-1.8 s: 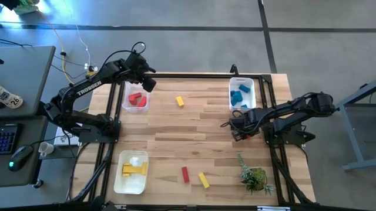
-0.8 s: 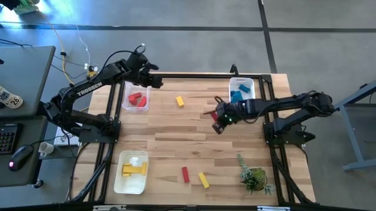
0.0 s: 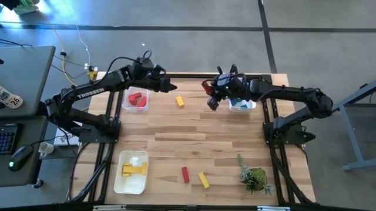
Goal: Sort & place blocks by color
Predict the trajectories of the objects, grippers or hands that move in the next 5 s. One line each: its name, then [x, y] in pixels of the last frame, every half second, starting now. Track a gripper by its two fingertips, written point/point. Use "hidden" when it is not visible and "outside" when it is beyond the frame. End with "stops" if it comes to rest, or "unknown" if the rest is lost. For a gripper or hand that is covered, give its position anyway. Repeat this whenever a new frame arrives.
red block: [207, 87] [195, 93] hidden hidden hidden hidden hidden hidden hidden hidden [134, 91]
robot's left gripper: [172, 87]/[177, 88] [180, 91]/[184, 92] [183, 93]/[187, 94] [186, 91]/[189, 92] [187, 93]/[189, 93] [180, 93]/[181, 93] [149, 84]/[151, 84] [138, 93]/[139, 94] [136, 94]/[139, 96] [135, 92]/[140, 95] [146, 85]/[151, 89]
robot's right gripper: [207, 93]/[209, 91] [198, 98]/[199, 95] [191, 98]/[192, 95] [191, 97]/[191, 95] [191, 97]/[192, 94] [189, 99]/[193, 92] [187, 99]/[192, 91] [187, 98]/[192, 91] [187, 98]/[192, 91] [187, 98]/[192, 91] [182, 91]/[188, 85]

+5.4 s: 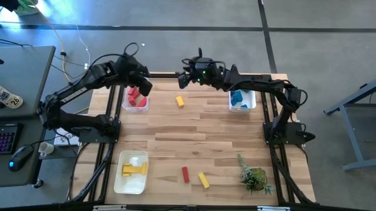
short yellow block: [180, 101] [180, 101] [180, 101] [180, 101] [180, 101] hidden hidden hidden [172, 92] hidden hidden
robot's left gripper: [145, 80]/[150, 83] [143, 78]/[148, 81] [142, 77]/[147, 81] [142, 77]/[147, 81] [142, 77]/[147, 81] [142, 77]/[147, 81] [142, 76]/[147, 81] [142, 77]/[147, 80] [152, 84]/[156, 86] [160, 87]/[163, 89] [160, 88]/[164, 90]
robot's right gripper: [176, 74]/[183, 69] [174, 60]/[182, 55] [171, 81]/[179, 77] [174, 98]/[181, 94] [176, 103]/[183, 99] [179, 106]/[183, 103] [181, 106]/[183, 104] [177, 105]/[179, 103] [176, 99]/[177, 95] [174, 98]/[175, 94] [170, 97]/[171, 94]

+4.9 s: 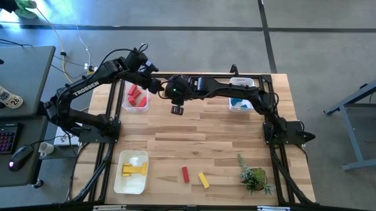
robot's left gripper: [160, 88]/[164, 90] [161, 89]/[165, 91] [164, 89]/[165, 90] [165, 91]/[166, 92] [153, 106]/[154, 107] [137, 133]/[138, 134] [130, 157]/[130, 158] [127, 162]/[129, 164] [126, 161]/[129, 165] [134, 149]/[136, 154] [139, 139]/[139, 144]
robot's right gripper: [171, 98]/[172, 95] [169, 93]/[169, 89] [167, 91]/[168, 88] [167, 93]/[168, 87] [171, 97]/[172, 89] [171, 96]/[173, 89] [173, 96]/[175, 88] [174, 96]/[175, 88] [178, 96]/[180, 89] [178, 109]/[183, 103] [182, 129]/[188, 125]

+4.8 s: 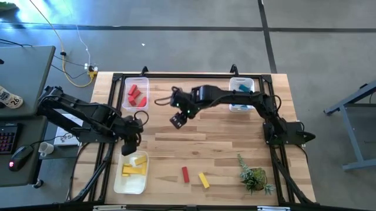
robot's left gripper: [138, 140]/[139, 145] [140, 138]/[139, 143] [140, 138]/[139, 143] [140, 138]/[140, 143] [141, 138]/[140, 143] [141, 137]/[140, 143] [141, 137]/[140, 142] [144, 134]/[144, 139] [150, 130]/[151, 134] [160, 123]/[162, 126] [162, 119]/[165, 121]
robot's right gripper: [179, 121]/[184, 116] [190, 144]/[196, 139] [201, 167]/[208, 161] [202, 179]/[210, 174] [201, 183]/[209, 179] [204, 183]/[212, 179] [210, 176]/[213, 175] [199, 170]/[202, 169] [179, 153]/[181, 151] [174, 134]/[176, 132] [169, 127]/[170, 124]

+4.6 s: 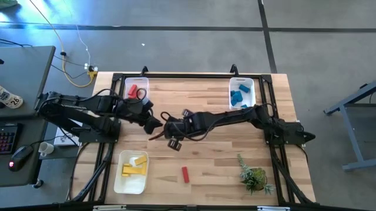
long yellow block: hidden hidden hidden hidden hidden hidden hidden hidden [141, 150] [130, 165] [137, 162]
robot's left gripper: [161, 122]/[163, 125] [162, 119]/[165, 120] [164, 119]/[166, 121] [164, 118]/[166, 120] [165, 119]/[166, 120] [165, 119]/[165, 120] [165, 120]/[165, 120] [157, 125]/[157, 125] [137, 150]/[138, 151] [126, 160]/[126, 162] [127, 157]/[127, 163]
robot's right gripper: [174, 131]/[176, 128] [169, 126]/[170, 123] [170, 125]/[171, 122] [167, 123]/[168, 120] [167, 121]/[168, 118] [167, 121]/[169, 117] [166, 124]/[169, 118] [166, 127]/[170, 119] [167, 127]/[170, 119] [170, 132]/[175, 125] [173, 145]/[178, 140]

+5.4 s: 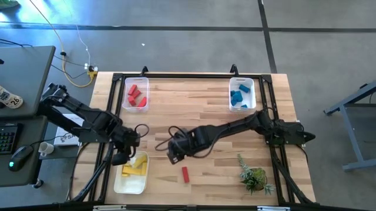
long red block: [186, 175] [186, 175] [186, 175] [186, 175] [186, 175] [186, 175] [187, 175] [188, 174] [189, 171] [180, 145] hidden
robot's left gripper: [130, 155]/[129, 160] [138, 146]/[137, 151] [141, 140]/[141, 145] [142, 138]/[142, 143] [143, 137]/[142, 143] [143, 134]/[143, 140] [144, 133]/[144, 138] [144, 133]/[144, 138] [144, 133]/[144, 138] [152, 132]/[152, 137] [164, 123]/[164, 128]
robot's right gripper: [178, 154]/[186, 150] [184, 164]/[191, 161] [178, 166]/[185, 164] [178, 168]/[185, 166] [178, 174]/[185, 172] [179, 171]/[186, 169] [181, 171]/[188, 168] [185, 169]/[190, 167] [185, 165]/[188, 164] [175, 141]/[178, 140] [177, 115]/[180, 114]

